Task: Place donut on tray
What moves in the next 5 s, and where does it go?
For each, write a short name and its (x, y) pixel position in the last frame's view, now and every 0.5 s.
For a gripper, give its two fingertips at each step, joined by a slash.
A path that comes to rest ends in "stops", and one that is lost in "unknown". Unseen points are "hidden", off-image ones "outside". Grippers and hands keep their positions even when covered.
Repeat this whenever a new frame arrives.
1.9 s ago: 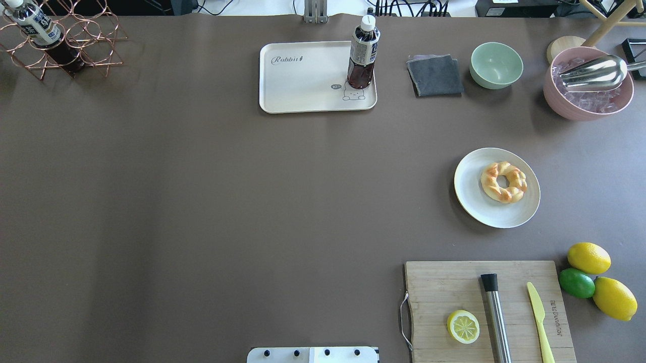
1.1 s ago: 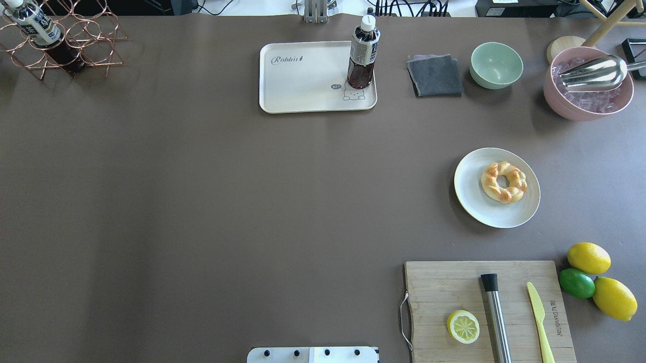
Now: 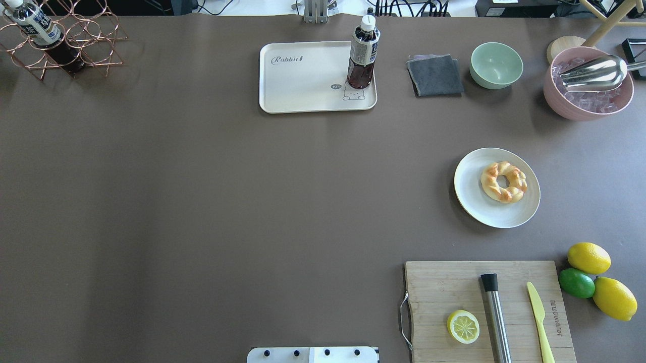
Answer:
robot's right gripper: outside outside outside outside outside (577, 183)/(610, 184) (541, 184)/(572, 184) (523, 186)/(550, 186) (519, 187)/(541, 187) (533, 191)/(551, 191) (533, 190)/(549, 191)

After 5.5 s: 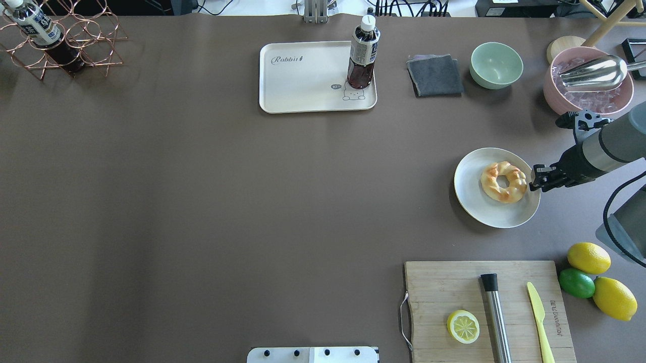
white round plate: (497, 188) (492, 185) (475, 173) (434, 160) (377, 158) (336, 163) (320, 168) (303, 173) (300, 173) (300, 170) (294, 158)
golden twisted donut: (504, 181) (500, 179) (483, 168) (444, 156) (391, 154) (353, 159) (336, 165) (320, 170) (317, 170) (317, 167) (312, 156)
robot's left gripper: outside outside outside outside (78, 124)/(115, 121) (196, 155)/(235, 145) (232, 168)/(271, 157) (242, 171)/(268, 164) (244, 173)/(267, 166) (255, 170)/(258, 169) (253, 168)/(256, 167)
robot's right gripper: (530, 187)/(542, 188) (533, 186)/(534, 186) (519, 176)/(519, 176) (485, 163)/(486, 163) (422, 161)/(423, 161) (383, 174)/(384, 175) (362, 187)/(363, 187) (355, 184)/(356, 184) (353, 182)/(354, 183) (351, 182)/(353, 182) (344, 169)/(368, 176)

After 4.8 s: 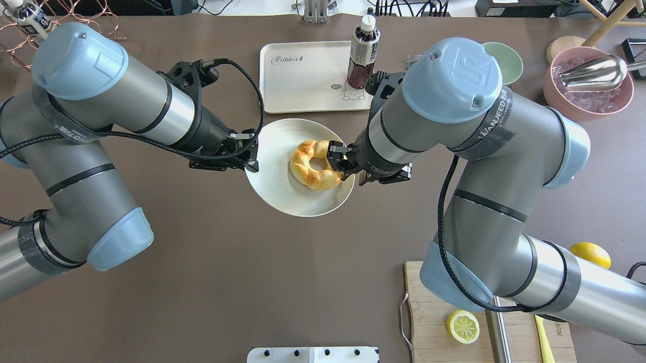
white round plate: (300, 167) (285, 143) (277, 112) (280, 75) (285, 60) (287, 62) (296, 64) (297, 68) stops
golden twisted donut: (318, 164) (303, 142) (293, 111) (292, 73) (294, 56) (296, 57) (305, 58) (307, 61) stops
robot's left gripper: (254, 170)/(257, 169) (245, 158)/(249, 157) (236, 118)/(239, 117) (243, 85)/(245, 83) (255, 77)/(257, 75) (260, 79)/(262, 77) (270, 83)/(271, 81) (273, 89)/(275, 87) (271, 95)/(278, 86) (216, 89)/(245, 73) (69, 61)/(110, 62)
robot's right gripper: (343, 176)/(359, 180) (351, 148)/(394, 162) (408, 128)/(452, 146) (474, 111)/(518, 128) (526, 102)/(572, 114) (545, 96)/(590, 107) (572, 100)/(617, 112) (613, 109)/outside (625, 109)/outside (635, 102)/outside outside

